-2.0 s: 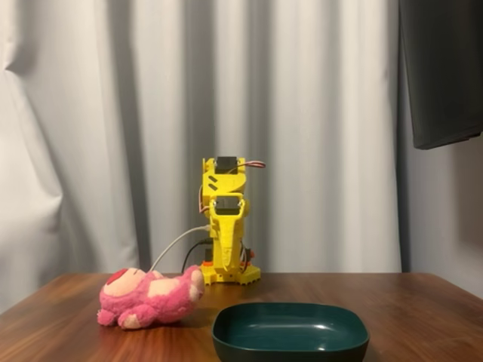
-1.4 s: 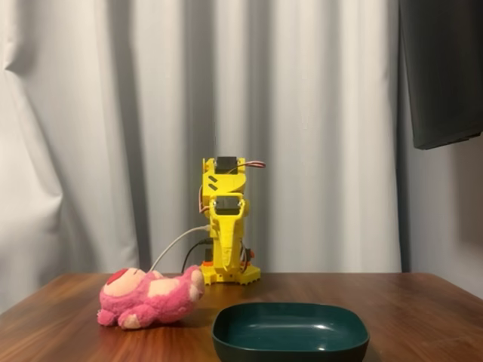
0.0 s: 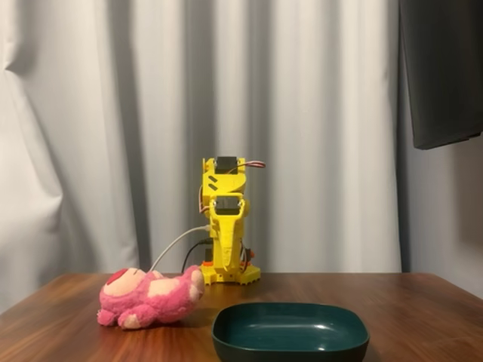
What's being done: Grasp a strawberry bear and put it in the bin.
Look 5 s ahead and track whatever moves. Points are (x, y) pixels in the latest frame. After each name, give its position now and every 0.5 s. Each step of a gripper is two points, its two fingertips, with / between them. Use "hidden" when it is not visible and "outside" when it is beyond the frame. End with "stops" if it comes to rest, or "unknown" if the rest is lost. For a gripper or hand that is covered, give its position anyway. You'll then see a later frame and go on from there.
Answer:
yellow robot gripper: (226, 270)/(226, 268) (226, 270)/(226, 268) (226, 270)/(226, 268) (226, 270)/(226, 268) (210, 263)/(211, 263) (198, 233)/(200, 232) (173, 231)/(183, 237) (162, 244)/(177, 251) (154, 259)/(174, 264) (147, 274)/(171, 276) (144, 285)/(169, 285)

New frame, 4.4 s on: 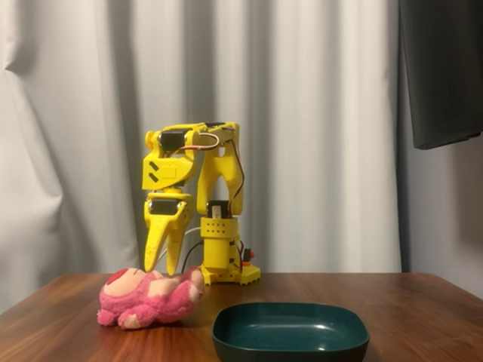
pink plush strawberry bear: (150, 299) (149, 300) (148, 300) (147, 301) (151, 293) (194, 206) (284, 214) (302, 225) (303, 228) (294, 228) (302, 318)
yellow robot gripper: (148, 271)/(171, 275) (145, 283)/(170, 283) (142, 295)/(168, 292) (139, 306)/(166, 300) (151, 297)/(158, 295) (197, 202)/(200, 203) (292, 208)/(287, 208) (310, 218)/(303, 219) (311, 222)/(304, 224) (303, 219)/(291, 233) (294, 227)/(286, 243)

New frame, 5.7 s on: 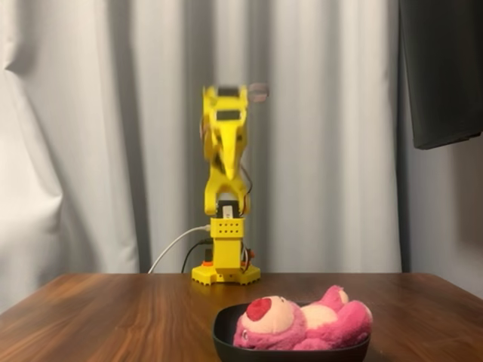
yellow robot gripper: (230, 178)/(230, 179) (226, 243)/(226, 244) (225, 270)/(226, 268) stops

